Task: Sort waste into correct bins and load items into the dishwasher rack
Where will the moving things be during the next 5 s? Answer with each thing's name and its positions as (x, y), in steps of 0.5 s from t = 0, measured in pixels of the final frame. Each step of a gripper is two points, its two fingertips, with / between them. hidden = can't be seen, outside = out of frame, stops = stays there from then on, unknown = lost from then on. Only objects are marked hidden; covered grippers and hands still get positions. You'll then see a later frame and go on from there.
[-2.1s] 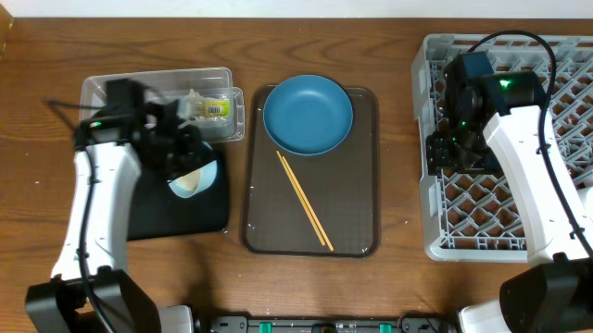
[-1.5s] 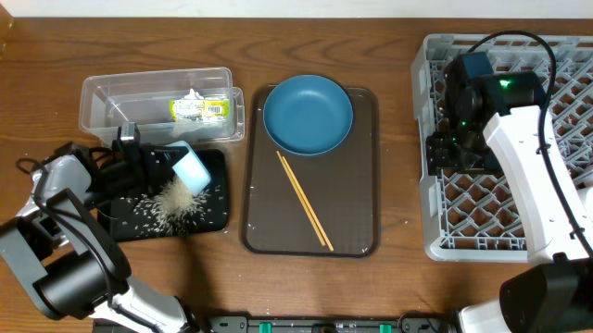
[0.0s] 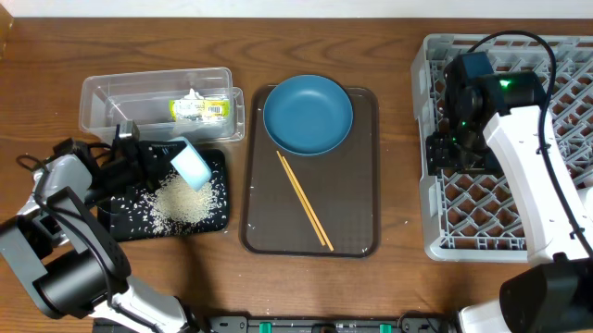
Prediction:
small light blue bowl: (189, 165) (221, 177) (254, 189) (285, 201) (300, 206) (299, 205) (299, 205) (318, 189) (366, 148) (414, 108) hidden
robot's left gripper: (186, 146)/(185, 145) (204, 152)/(205, 151) (270, 189)/(270, 189) (315, 203)/(318, 203) (315, 201)/(329, 202) (214, 195)/(240, 185) (189, 201)/(217, 188) stops
robot's right gripper: (435, 172)/(473, 171) (435, 172)/(474, 171) (435, 172)/(474, 171) (434, 172)/(474, 171) (425, 169)/(464, 168) (363, 160)/(397, 154) (321, 196)/(346, 188) (323, 204)/(339, 201) (333, 203)/(333, 203) (405, 127)/(405, 127) outside

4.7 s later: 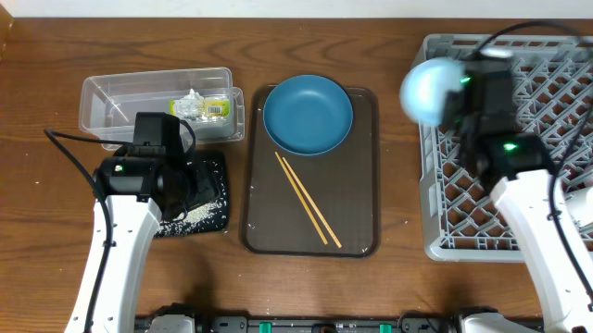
small light blue bowl: (433, 92) hidden hidden hidden hidden (572, 117) stops
large dark blue bowl: (308, 115) (308, 115) (308, 115) (308, 115) (308, 115) (308, 115) (307, 119) (325, 112) (444, 72) (560, 81) (575, 78)
robot's right gripper: (479, 92)/(479, 92) outside outside outside (559, 113)/(582, 113) (423, 79)/(445, 76) (335, 126)/(352, 124) (361, 119)/(361, 119) (510, 61)/(510, 61) outside outside

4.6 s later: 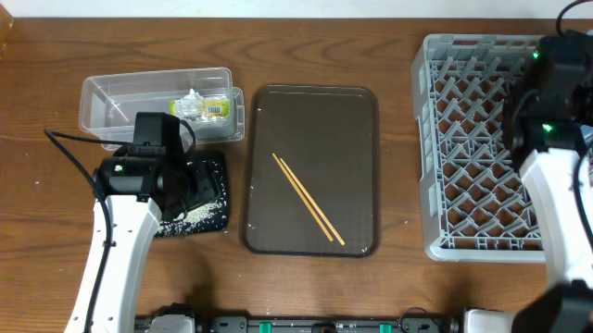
large dark blue bowl: (582, 85) (573, 76) (537, 73) (513, 72) (471, 103) (474, 106) stops
wooden chopstick: (312, 202) (312, 202) (312, 202) (312, 202) (312, 202) (312, 202) (312, 202) (312, 202) (316, 200) (324, 194) (338, 176)
robot's right gripper: outside outside (555, 67)/(561, 66) (505, 95)/(532, 88) (493, 87)/(534, 85) (457, 100)/(494, 98) (353, 160)/(378, 148) (313, 213)/(331, 198) (321, 209)/(335, 200) (334, 205)/(334, 205) (340, 197)/(340, 197)

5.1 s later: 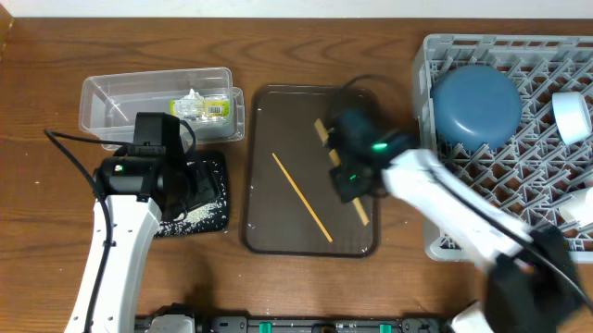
wooden chopstick: (302, 197) (302, 197) (302, 197) (302, 197) (302, 197) (304, 196) (344, 173) (442, 143) (450, 158) (444, 176) (443, 179)
robot's left gripper: (188, 202)/(217, 189) (188, 202)/(217, 189) (188, 202)/(217, 189) (188, 202)/(217, 189) (188, 202)/(217, 189) (188, 202)/(217, 189) (188, 202)/(217, 189) (188, 202)/(217, 189) (186, 203)/(219, 188) (191, 188)/(232, 174) (183, 223)/(229, 214)
robot's right gripper: (353, 181)/(353, 181) (443, 168)/(443, 168) (443, 182)/(460, 182) (391, 144)/(413, 141) (309, 197)/(328, 186) (316, 212)/(316, 212) (348, 174)/(348, 174) (453, 157)/(453, 157) (450, 172)/(462, 173) (462, 157)/(498, 165) (449, 180)/(496, 194)

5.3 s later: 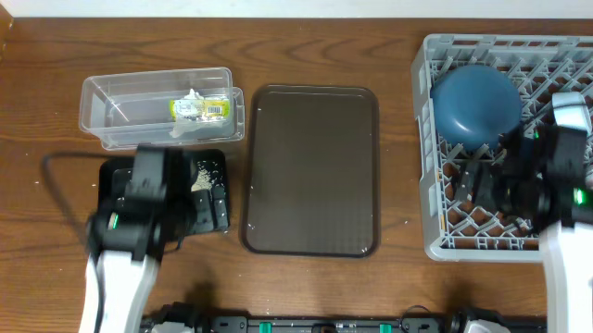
robot's left gripper: (175, 215)/(222, 207) (159, 224)/(209, 220) (159, 224)/(209, 220) (158, 224)/(208, 220) (158, 224)/(208, 220) (158, 225)/(208, 220) (158, 224)/(209, 220) (158, 225)/(208, 220) (158, 225)/(209, 220) (162, 221)/(208, 214) (169, 190)/(213, 186)
robot's right gripper: (455, 179)/(503, 191) (466, 216)/(522, 227) (460, 233)/(514, 244) (460, 233)/(514, 245) (437, 233)/(487, 235) (428, 192)/(479, 185) stops

